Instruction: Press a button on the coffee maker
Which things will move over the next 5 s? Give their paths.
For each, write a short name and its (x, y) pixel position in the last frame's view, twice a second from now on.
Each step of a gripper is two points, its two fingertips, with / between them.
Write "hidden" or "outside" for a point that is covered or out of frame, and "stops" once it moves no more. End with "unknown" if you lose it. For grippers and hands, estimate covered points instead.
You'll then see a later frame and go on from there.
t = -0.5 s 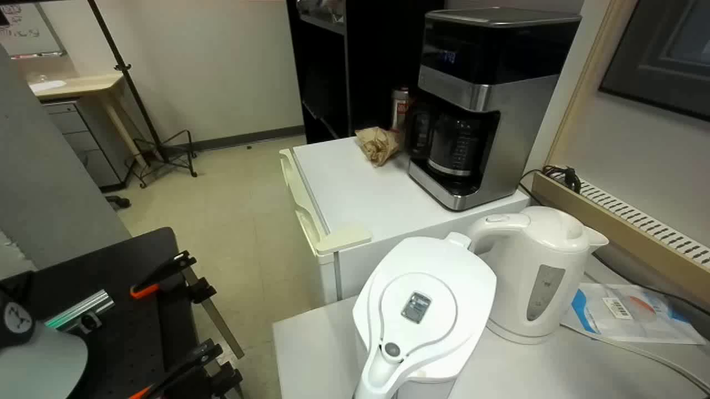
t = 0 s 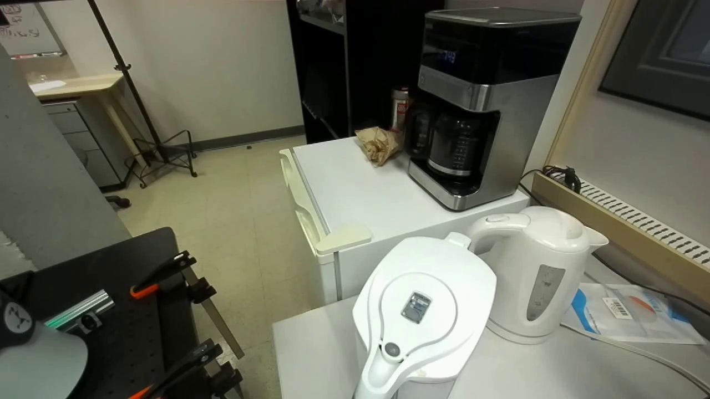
gripper: outside outside (321, 23)/(257, 37) (371, 53)/(345, 63) (390, 76)/(389, 76) (401, 79)/(400, 80) (402, 83)/(401, 83) (406, 84)/(405, 85) (408, 85)/(408, 86) (417, 83)/(417, 84) (420, 86)/(419, 86)

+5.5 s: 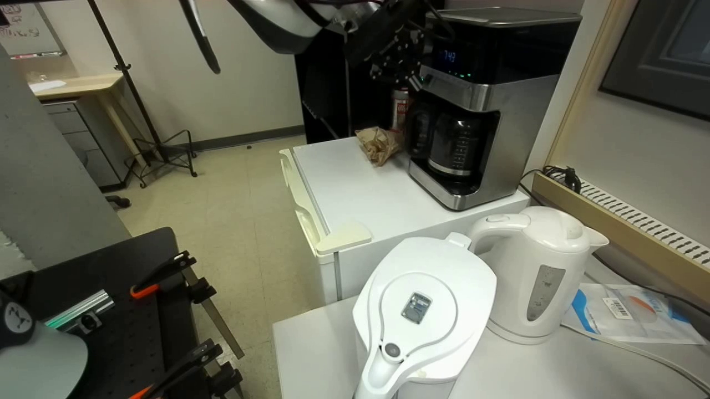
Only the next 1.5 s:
gripper: (419, 87)/(419, 87) (408, 91)/(408, 92) (392, 88)/(392, 89) (379, 86)/(378, 86)

